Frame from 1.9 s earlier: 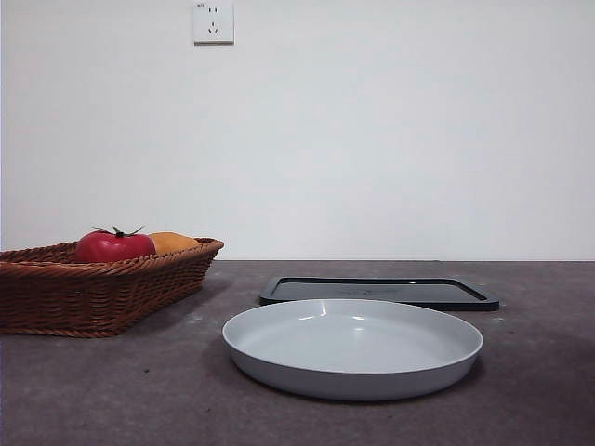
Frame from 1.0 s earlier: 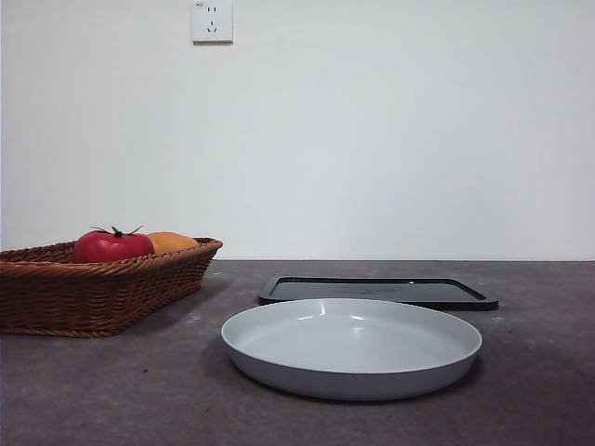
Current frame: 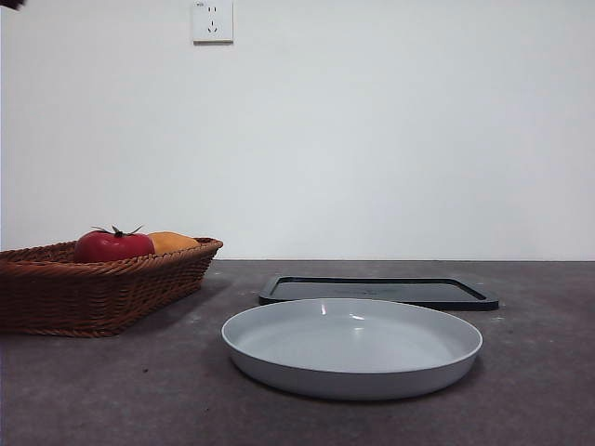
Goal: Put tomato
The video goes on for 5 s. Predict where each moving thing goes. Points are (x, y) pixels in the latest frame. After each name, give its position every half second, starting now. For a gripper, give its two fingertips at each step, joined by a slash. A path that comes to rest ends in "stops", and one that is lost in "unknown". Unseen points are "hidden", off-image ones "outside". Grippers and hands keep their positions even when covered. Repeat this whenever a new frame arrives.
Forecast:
red tomato: (114, 263) (114, 263) (114, 263) (114, 263) (114, 263) (110, 261) (132, 154) (270, 189) (344, 268) (347, 291) (346, 308)
left gripper: (18, 8)/(24, 2) (57, 62)/(68, 52) (26, 87)/(106, 25) (34, 137)/(118, 109) (88, 225)/(161, 213) (77, 270)/(152, 264) (100, 161)/(174, 167) (234, 198)/(325, 203) (305, 265)/(404, 289) (312, 261)/(412, 271) (275, 190)/(370, 176)
right gripper: outside (529, 8)/(538, 17) (512, 0)/(590, 52) (510, 0)/(588, 49) (509, 0)/(587, 48) (504, 0)/(579, 47) stops

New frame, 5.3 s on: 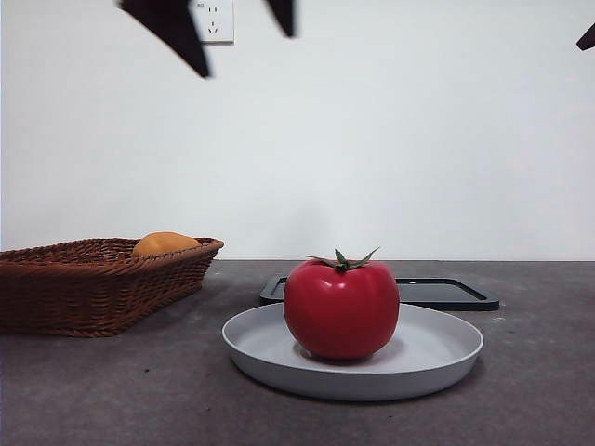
red tomato: (341, 309) (351, 307) (350, 307) (349, 308) (342, 299) (341, 259) (362, 235) (371, 260) (375, 264) stops
left gripper: (206, 76)/(291, 36) (77, 41)/(152, 0) (61, 24)/(129, 0) stops
right gripper: (504, 0)/(579, 47) (502, 1)/(577, 48) (415, 30)/(493, 89) (290, 225)/(381, 241) (284, 300)/(377, 290) (306, 267)/(379, 259) (333, 239)/(391, 241) (339, 252)/(403, 260) (376, 117)/(444, 131) outside outside

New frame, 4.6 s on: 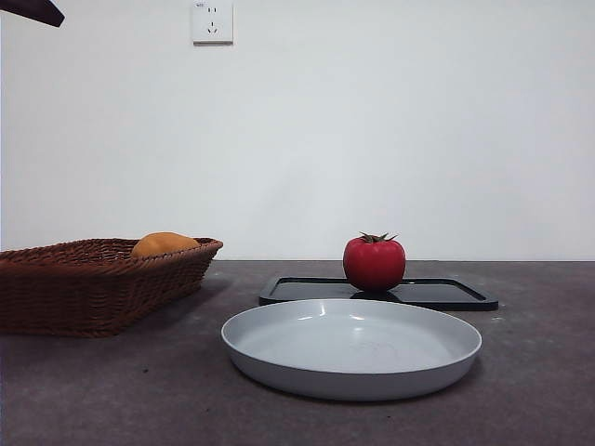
left gripper: (60, 23)/(128, 0) (60, 23)/(128, 0) (72, 16)/(117, 0) (90, 5)/(98, 0) outside outside outside outside outside outside outside
right gripper: outside outside (566, 20)/(572, 29) (591, 31)/(593, 39) (591, 31)/(593, 39) (591, 31)/(593, 39) (591, 31)/(593, 39) (591, 31)/(593, 39) outside outside outside

